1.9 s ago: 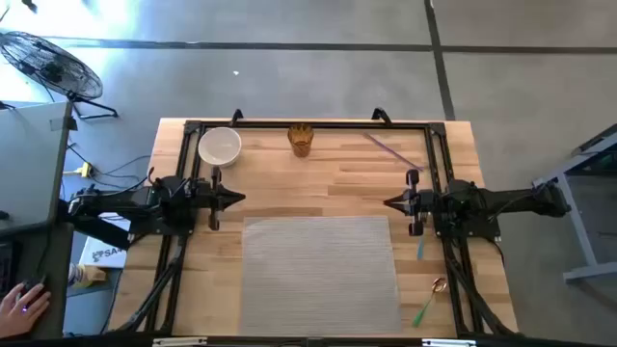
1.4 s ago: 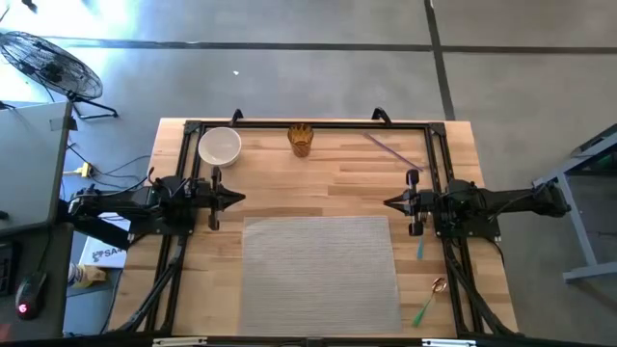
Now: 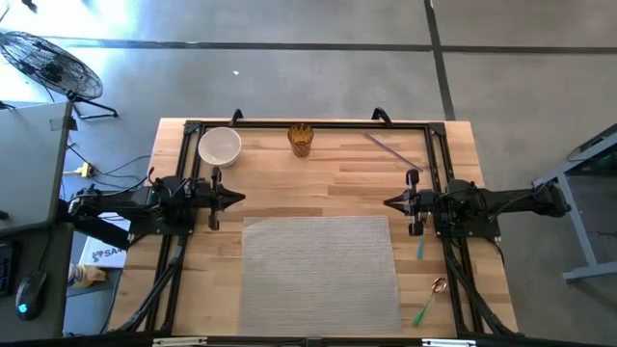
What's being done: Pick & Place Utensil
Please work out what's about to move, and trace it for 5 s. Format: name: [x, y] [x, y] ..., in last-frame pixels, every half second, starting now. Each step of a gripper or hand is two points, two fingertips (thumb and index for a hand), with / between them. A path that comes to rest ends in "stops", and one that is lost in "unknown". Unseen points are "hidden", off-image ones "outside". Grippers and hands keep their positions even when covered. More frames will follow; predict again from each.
robot's left gripper: [246, 198]/[246, 198] [245, 194]/[245, 194] [242, 186]/[242, 186] [253, 181]/[253, 181] [273, 177]/[273, 177] [283, 165]/[283, 165] [276, 147]/[287, 156] [283, 144]/[300, 155] [286, 143]/[304, 154] [289, 141]/[306, 152] [292, 141]/[309, 153]

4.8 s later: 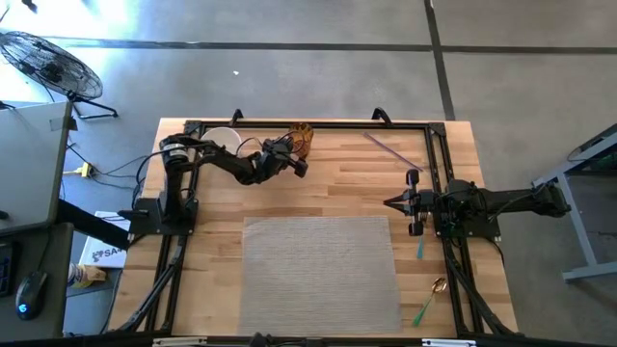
amber glass cup: [301, 140] [302, 140] [307, 141] [310, 142] [312, 143] [314, 144] [317, 144] [317, 146] [317, 148] [319, 149] [323, 151]
human hand: outside [257, 338]/[270, 345] [261, 334]/[275, 343] [265, 336]/[278, 344] [267, 337]/[280, 344] [269, 338]/[282, 345] [271, 338]/[283, 345] [270, 340]/[283, 345] [270, 341]/[283, 345] [273, 343]/[286, 345] [281, 339]/[295, 345]
robot's left gripper: [292, 143]/[308, 154] [294, 137]/[309, 150] [301, 137]/[312, 153] [304, 139]/[315, 156] [307, 141]/[317, 158] [309, 140]/[318, 158] [310, 141]/[318, 157] [310, 144]/[318, 160] [310, 147]/[317, 163] [311, 146]/[320, 165] [318, 145]/[326, 165]

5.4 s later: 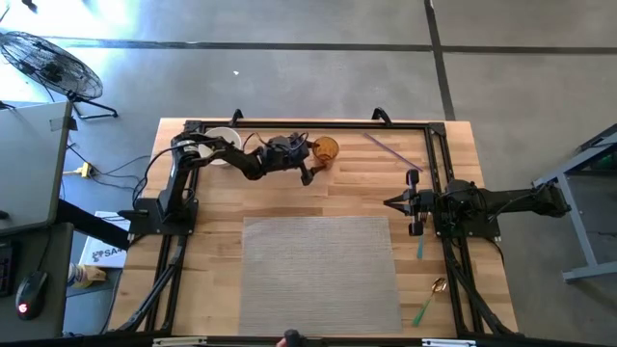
amber glass cup: [325, 152] [329, 153] [330, 153] [332, 153] [334, 152] [333, 153] [333, 155] [330, 162] [330, 174] [331, 189] [330, 200]
robot's left gripper: [321, 145]/[327, 166] [324, 146]/[330, 166] [324, 145]/[330, 166] [326, 144]/[332, 165] [326, 144]/[331, 163] [327, 145]/[331, 164] [327, 147]/[331, 166] [322, 152]/[325, 171] [323, 168]/[326, 187] [328, 182]/[329, 202] [329, 185]/[331, 205]

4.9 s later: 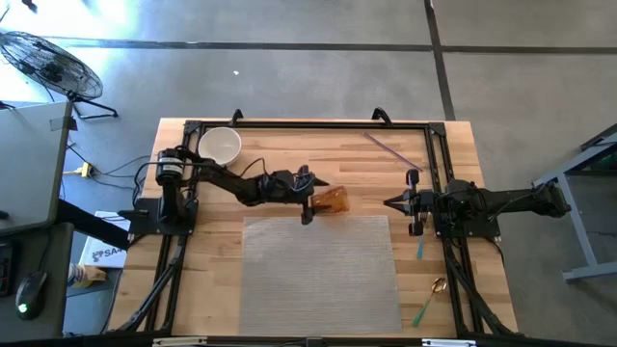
amber glass cup: [331, 200] [330, 201] [330, 206] [330, 203] [329, 200] [327, 199] [320, 201] [313, 196] stops
robot's left gripper: [330, 185]/[332, 205] [332, 188]/[334, 208] [337, 181]/[339, 203] [342, 192]/[338, 216] [342, 188]/[337, 211] [337, 188]/[333, 210] [334, 189]/[329, 211] [324, 186]/[315, 208] stops

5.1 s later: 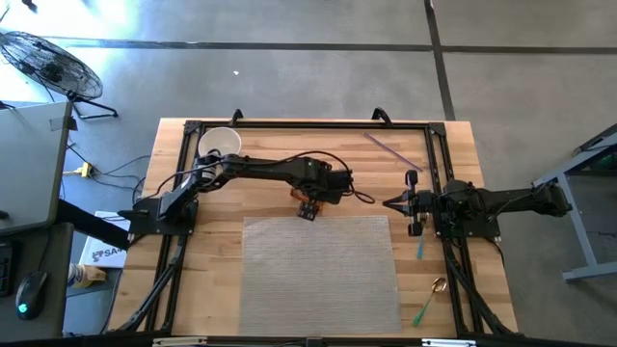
amber glass cup: [308, 197] [310, 200] [312, 202] [317, 204] [321, 205] [324, 207] [332, 215] [341, 225] [345, 228] [349, 230] [350, 230]
robot's left gripper: [320, 186]/[313, 205] [321, 191]/[315, 210] [316, 185]/[310, 206] [312, 191]/[306, 209] [316, 193]/[310, 215] [317, 200]/[314, 218] [317, 193]/[315, 212] [339, 219]/[336, 240] [349, 230]/[349, 250] stops

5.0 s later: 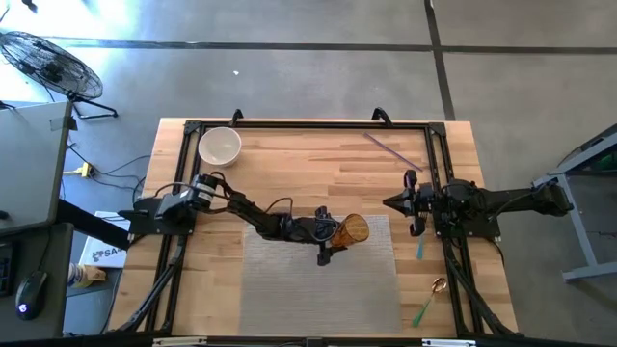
robot's left gripper: [346, 227]/[348, 247] [344, 228]/[346, 248] [341, 228]/[342, 249] [340, 228]/[341, 249] [340, 228]/[341, 248] [339, 228]/[341, 249] [338, 228]/[340, 248] [338, 229]/[339, 248] stops

